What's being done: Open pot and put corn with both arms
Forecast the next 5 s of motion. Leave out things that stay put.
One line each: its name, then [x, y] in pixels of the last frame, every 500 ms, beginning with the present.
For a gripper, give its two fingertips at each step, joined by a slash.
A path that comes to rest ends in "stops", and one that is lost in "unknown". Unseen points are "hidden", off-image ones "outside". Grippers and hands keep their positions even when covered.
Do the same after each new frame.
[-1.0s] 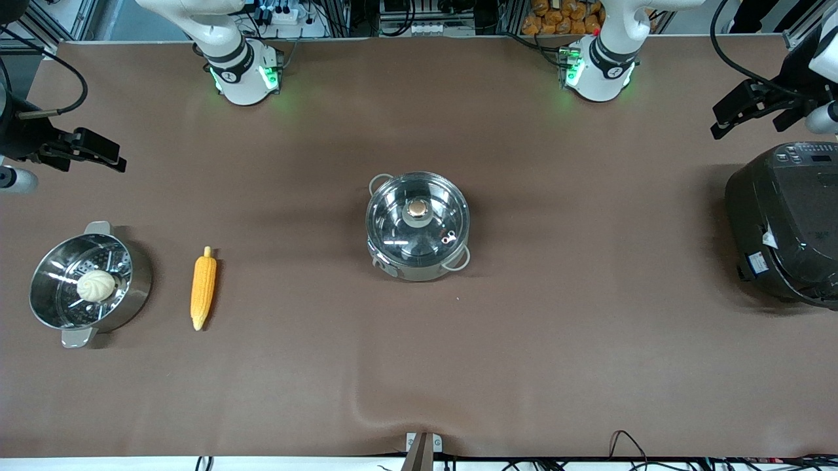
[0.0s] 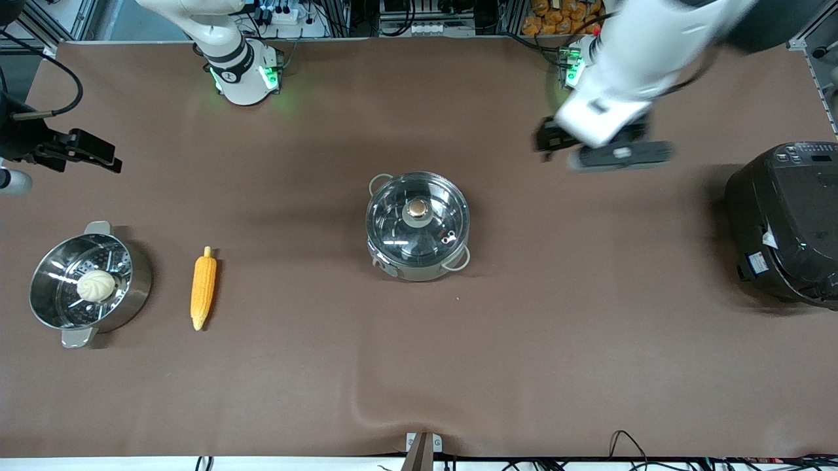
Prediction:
glass pot lid: [418, 217] [418, 217] [418, 217] [418, 217] [425, 218] [469, 222] [514, 225] [557, 231] [585, 254] [602, 263] [604, 262]
yellow corn cob: [203, 288] [203, 288] [203, 288] [203, 288] [203, 288] [203, 288] [203, 288] [203, 287] [209, 282] [263, 270] [326, 253]
robot's left gripper: [542, 159]/[593, 156] [418, 195]/[458, 183] [397, 214]/[431, 199] [402, 219]/[432, 206] [403, 213]/[424, 205] [405, 213]/[424, 205] [441, 209]/[462, 200] [555, 229]/[578, 223] [591, 261]/[610, 257] [598, 259]/[616, 254] [598, 257]/[617, 252]
robot's right gripper: [67, 167]/[119, 168] [59, 185]/[108, 188] [49, 222]/[94, 229] [133, 271]/[170, 277] [167, 281]/[201, 286] [176, 285]/[210, 288] [180, 288]/[214, 290] [195, 290]/[214, 291] [201, 288]/[212, 288] [263, 286]/[264, 286] [359, 243]/[359, 242]

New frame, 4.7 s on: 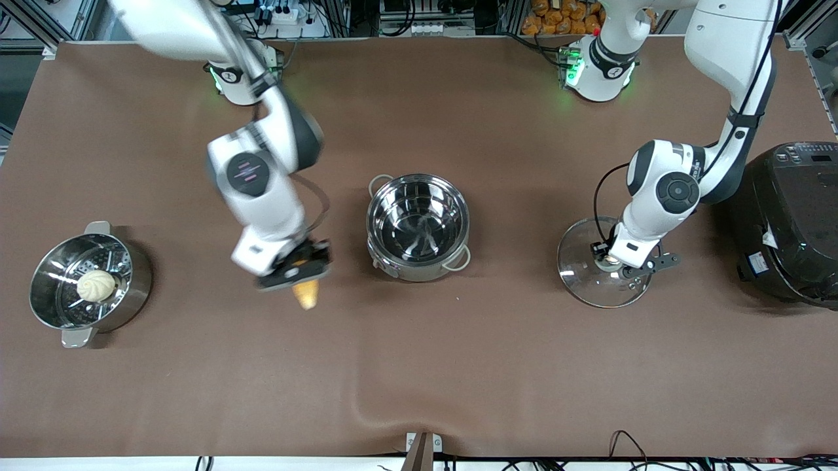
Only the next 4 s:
yellow corn cob: [300, 263] [342, 247] [385, 231] [420, 215] [419, 216] [416, 222] stops
robot's left gripper: [600, 258]/[617, 253] [595, 259]/[621, 251] [607, 272]/[643, 261] [634, 245]/[680, 231] [644, 213]/[694, 199] [670, 199]/[720, 185] [678, 192]/[729, 181] [701, 183]/[755, 178] [707, 175]/[762, 171]
robot's right gripper: [304, 272]/[304, 272] [380, 234]/[380, 234] [405, 238]/[405, 238] [411, 224]/[417, 220] [404, 226]/[431, 211] [384, 229]/[419, 215] [280, 255]/[324, 249] [163, 266]/[212, 260] [110, 201]/[163, 197]

